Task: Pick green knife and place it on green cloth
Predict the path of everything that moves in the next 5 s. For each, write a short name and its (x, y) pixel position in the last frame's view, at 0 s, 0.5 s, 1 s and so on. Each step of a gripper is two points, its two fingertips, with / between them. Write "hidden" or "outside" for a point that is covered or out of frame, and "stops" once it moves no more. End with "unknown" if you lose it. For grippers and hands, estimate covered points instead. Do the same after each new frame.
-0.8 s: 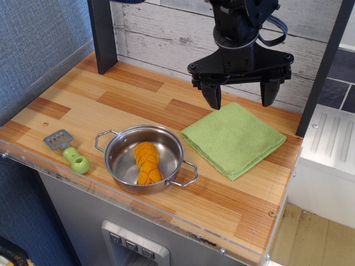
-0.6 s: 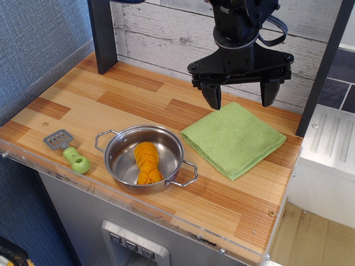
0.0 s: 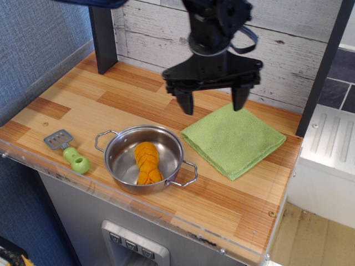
green-handled toy spatula: (68, 152) (68, 152) (68, 152) (68, 152) (68, 153) (67, 154) (70, 154) (77, 151) (80, 149) (71, 142) (83, 112)
black robot gripper: (189, 114)/(238, 110) (130, 112)/(177, 101) (75, 120)/(122, 104) (41, 143)/(85, 123) (39, 151)/(81, 133) (42, 154)/(82, 137) (48, 153)/(83, 139) (59, 147)/(83, 137) (62, 148)/(73, 143) (51, 143)/(60, 140) (61, 111)/(70, 108)

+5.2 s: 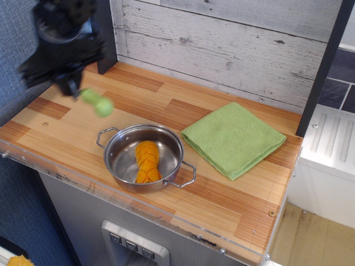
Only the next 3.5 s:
green-handled toy spatula: (90, 98) (160, 82) (211, 104) (233, 132) (233, 139) (235, 137) (237, 135) (239, 133)
black robot gripper: (68, 96)/(77, 93) (136, 80)/(144, 78) (188, 99)/(195, 97) (212, 125)/(220, 123) (210, 129)/(221, 125) (206, 120)/(226, 114) (201, 111)/(232, 102) (197, 104)/(236, 93)

